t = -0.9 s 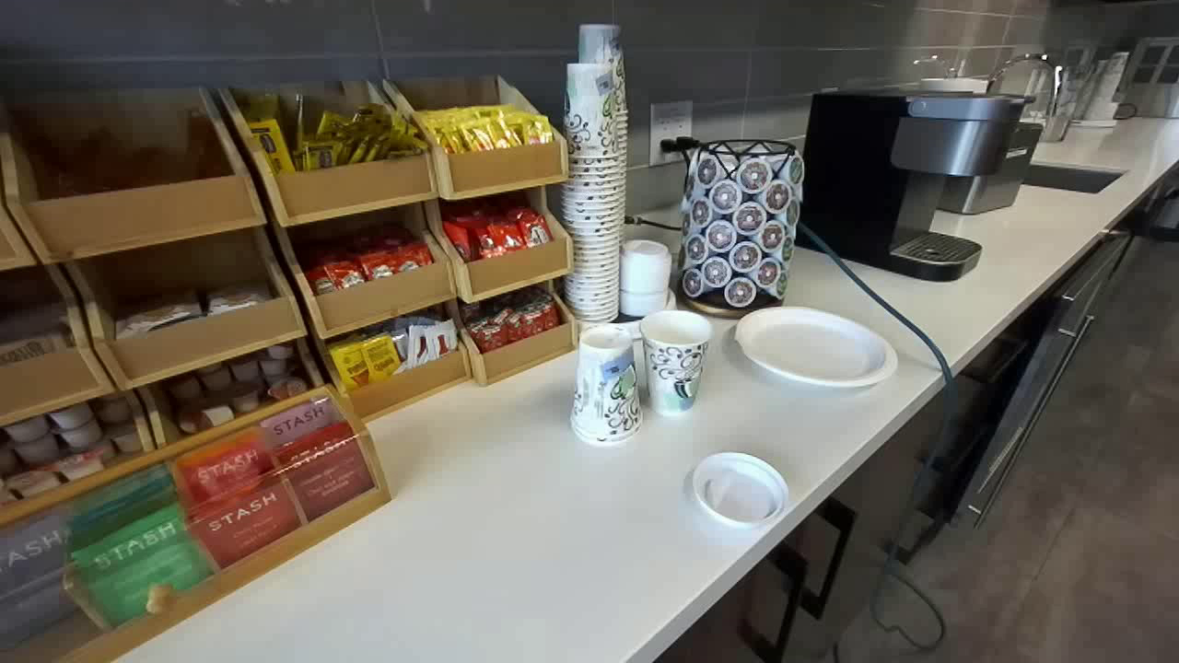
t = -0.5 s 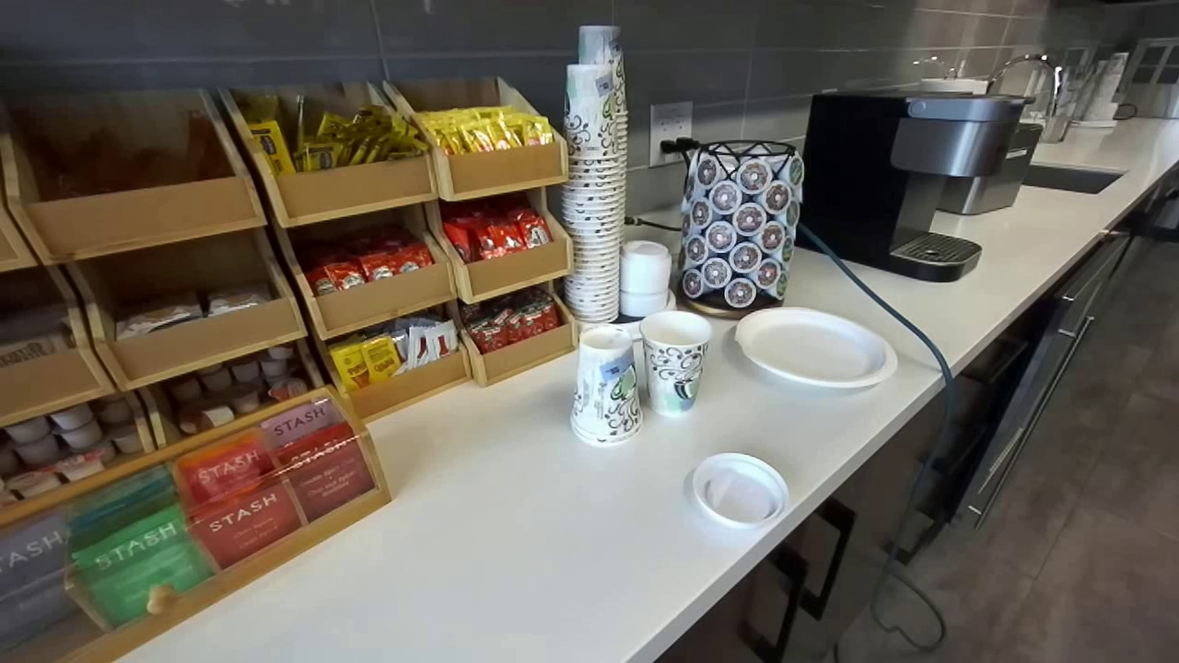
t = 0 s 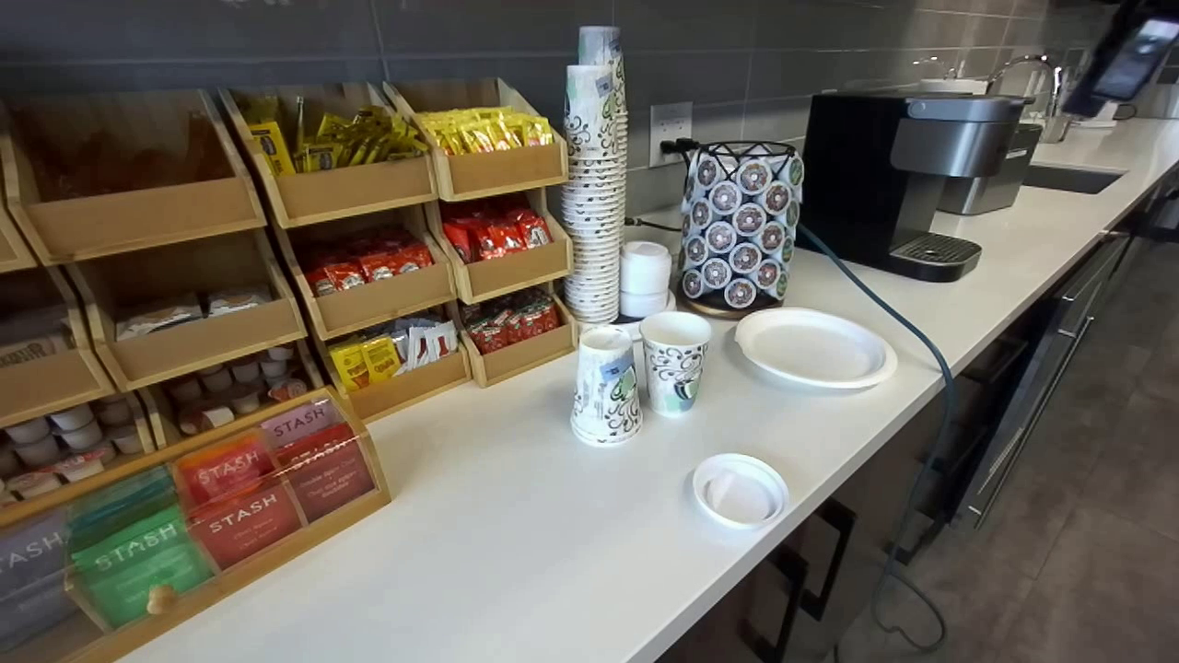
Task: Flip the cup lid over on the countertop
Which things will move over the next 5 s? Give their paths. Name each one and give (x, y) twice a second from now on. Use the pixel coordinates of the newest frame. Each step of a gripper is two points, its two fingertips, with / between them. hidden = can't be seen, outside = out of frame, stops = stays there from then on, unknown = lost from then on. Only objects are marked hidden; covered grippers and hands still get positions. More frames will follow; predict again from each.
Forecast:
gripper: (1087, 114)/(1116, 101) (902, 225)/(886, 220) (857, 346)/(799, 359) (836, 369)/(778, 385) (809, 387)/(749, 405) (773, 445)/(712, 465) (761, 467)/(700, 487) (760, 476)/(700, 496) (760, 472)/(699, 492) (759, 467)/(700, 489) (764, 462)/(707, 484)

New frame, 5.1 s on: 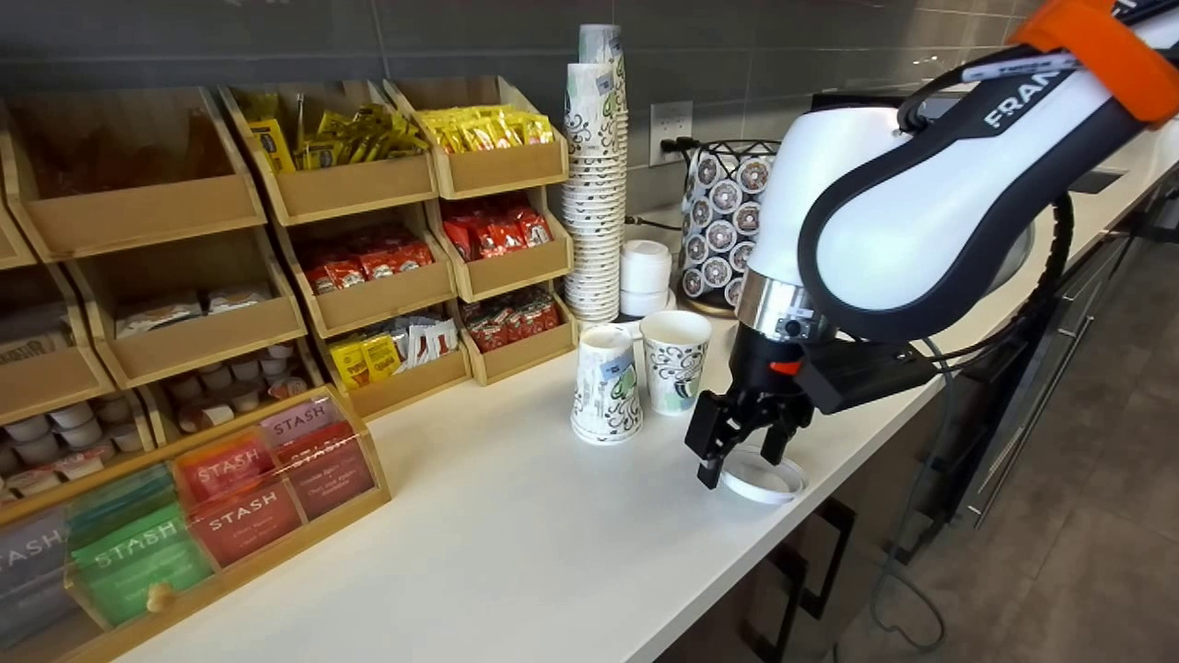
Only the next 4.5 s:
white plastic cup lid: (761, 475) (767, 455) (768, 448) (755, 436) (703, 420) (662, 439) (653, 476) (631, 497) (621, 506) (621, 506)
gripper: (765, 462)/(708, 484) (773, 462)/(715, 482) (758, 461)/(726, 471) (735, 453)/(731, 454) (685, 437)/(678, 437) (636, 457)/(630, 455) (648, 493)/(627, 488) (690, 474)/(644, 463) (788, 456)/(733, 460) (847, 374)/(783, 384)

